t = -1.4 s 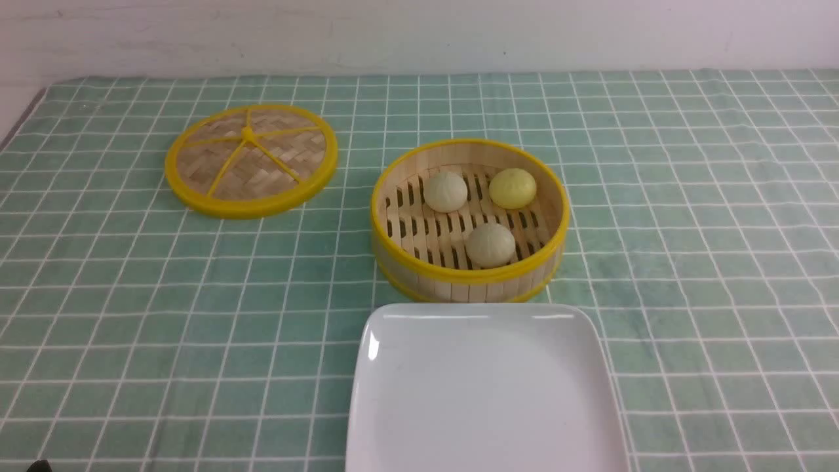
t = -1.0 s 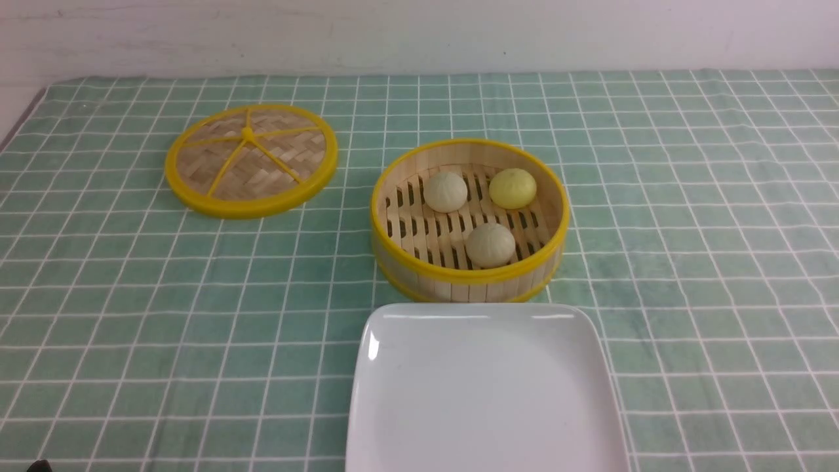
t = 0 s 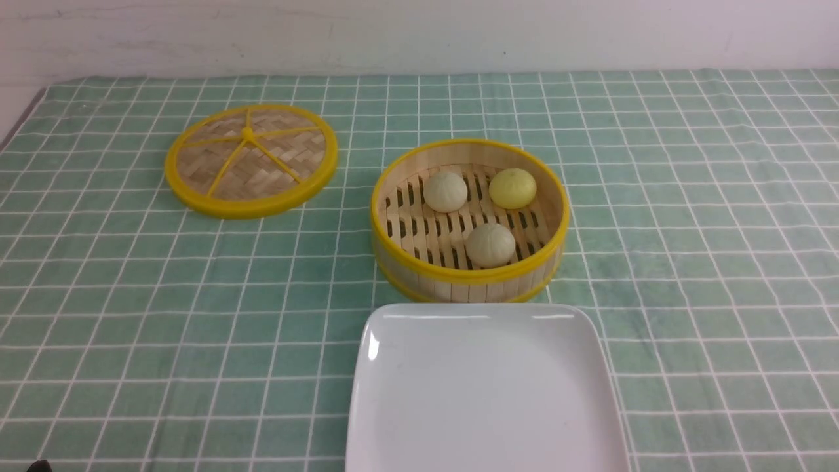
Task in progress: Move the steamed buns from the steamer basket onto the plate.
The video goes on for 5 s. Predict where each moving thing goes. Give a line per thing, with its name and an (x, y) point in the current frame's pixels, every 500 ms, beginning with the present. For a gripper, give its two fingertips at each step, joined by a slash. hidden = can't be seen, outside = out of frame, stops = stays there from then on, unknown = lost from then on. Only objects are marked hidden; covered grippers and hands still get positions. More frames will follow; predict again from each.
robot's left gripper: outside outside outside outside outside outside/(29, 400) (3, 412)/(41, 393) outside/(19, 338) (46, 271)/(97, 266) (115, 278)/(163, 278) (114, 260)/(165, 259)
robot's right gripper: outside outside outside outside outside outside outside outside (792, 178)/(815, 166) (708, 97)/(725, 90) (568, 162)/(587, 147)

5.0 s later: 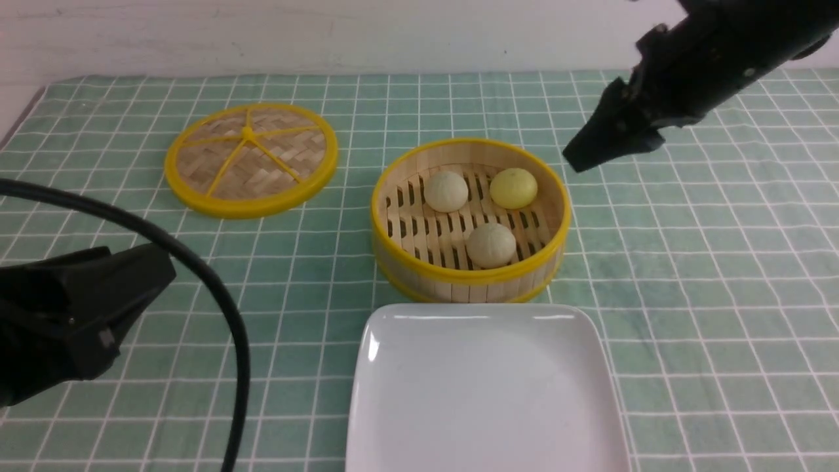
white steamed bun: (490, 245) (489, 247) (488, 248) (506, 250) (553, 252) (600, 254) (581, 337) (558, 360) (555, 351) stops
robot's left gripper: (114, 260)/(165, 259) (114, 260)/(165, 259) (114, 260)/(165, 259) (114, 260)/(165, 259) (109, 262)/(162, 263) (88, 246)/(143, 244) (88, 245)/(142, 244) (93, 249)/(146, 248) (95, 250)/(148, 250) (95, 250)/(148, 250) (102, 256)/(155, 257)
robot's right gripper: (568, 162)/(587, 147) (502, 220)/(520, 201) (484, 233)/(503, 217) (482, 248)/(485, 245) (486, 90)/(487, 89) (563, 105)/(565, 105) (574, 353)/(575, 352) (546, 353)/(548, 351) (529, 326)/(549, 304) (525, 140)/(551, 116) (501, 157)/(524, 140)

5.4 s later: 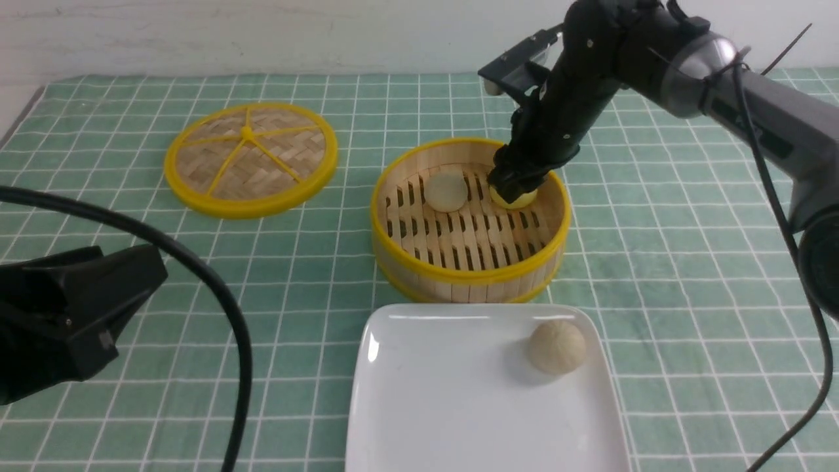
yellow steamed bun: (513, 187) (528, 108) (544, 28) (544, 48) (534, 251) (511, 342) (499, 343) (495, 353) (493, 359) stops
robot's left gripper: (105, 259)/(157, 260) (105, 259)/(157, 260) (102, 257)/(155, 257) (93, 249)/(147, 249) (94, 250)/(148, 250) (95, 251)/(148, 250) (95, 251)/(148, 250) (95, 251)/(148, 250) (110, 255)/(161, 253) (216, 207)/(255, 211) (342, 153)/(368, 165)
robot's right gripper: (503, 195)/(524, 179) (517, 182)/(519, 180) (530, 60)/(531, 59) outside (563, 336)/(564, 334) (510, 343)/(511, 342) (503, 343)/(504, 341) (497, 352)/(500, 348) (483, 256)/(521, 216) (678, 55)/(733, 2) (782, 109)/outside

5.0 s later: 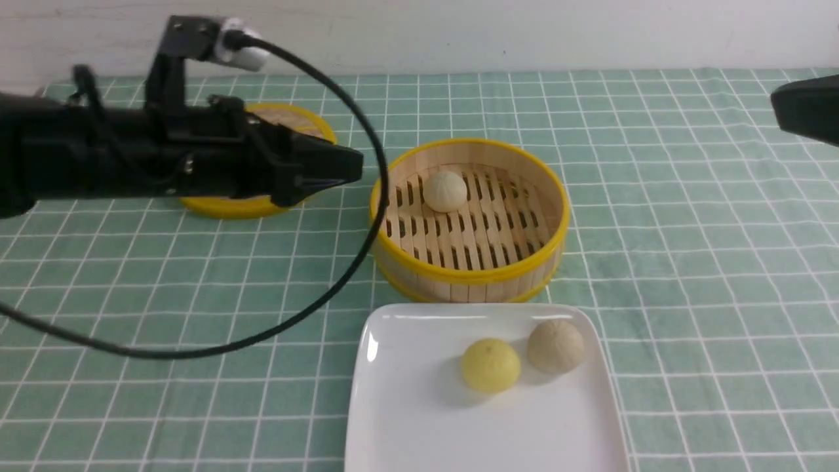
white steamed bun: (446, 191) (446, 191) (446, 191) (446, 190) (446, 190) (446, 181) (449, 142) (444, 108) (405, 83) (396, 278) (397, 324)
robot's left gripper: (334, 155)/(360, 167) (391, 122)/(421, 132) (411, 157)/(440, 173) (434, 143)/(463, 159) (447, 165)/(476, 182) (446, 167)/(463, 179) (454, 170)/(455, 171) (456, 71)/(458, 72) (409, 53)/(412, 54) (400, 242)/(403, 243) (407, 308)/(409, 309)
robot's right gripper: (779, 107)/outside (794, 186)/outside (807, 222)/outside (818, 260)/outside (821, 267)/outside (820, 269)/outside (822, 272)/outside (814, 288)/outside (814, 269)/outside (815, 270)/outside (802, 275)/(829, 235)

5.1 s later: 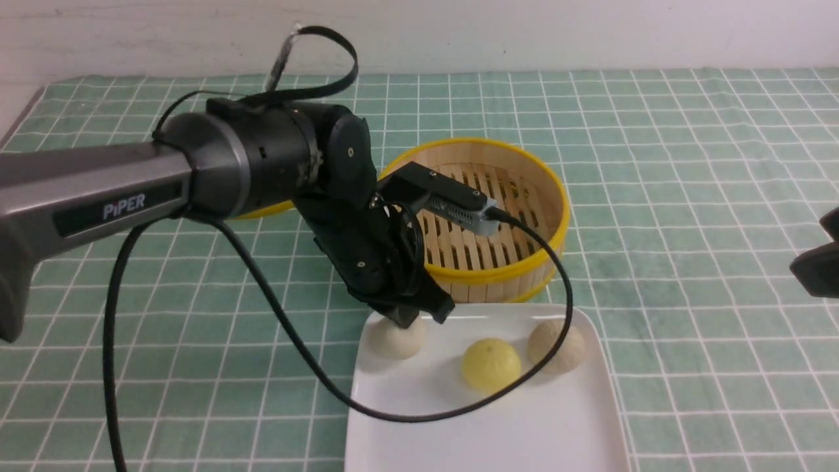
white steamed bun: (397, 333) (427, 349) (410, 358) (411, 373) stops
robot's left gripper: (409, 315)/(411, 316) (432, 330)/(434, 331) (413, 331)/(427, 340) (406, 272)/(445, 294) outside outside outside outside outside outside outside
robot's right gripper: (802, 275)/(828, 235) (801, 276)/(827, 236) (801, 276)/(827, 236) (794, 261)/(822, 222) (760, 170)/(790, 135) outside outside outside outside outside outside

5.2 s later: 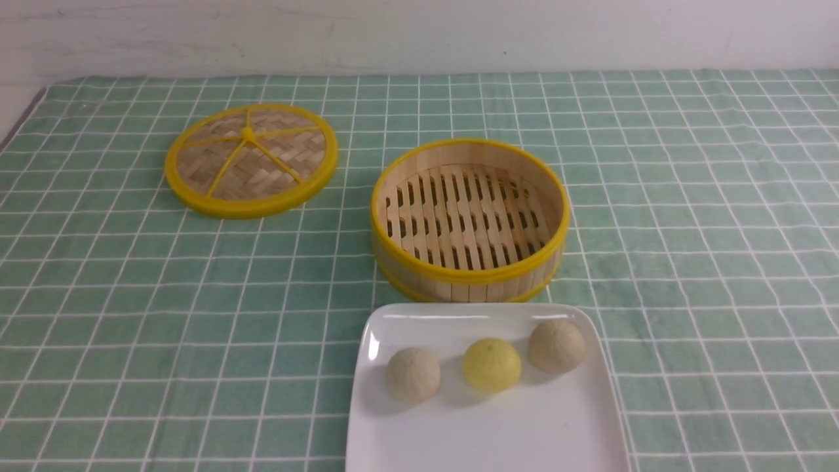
robot's left gripper: outside outside outside outside outside outside/(31, 352) outside/(25, 445) outside outside outside outside

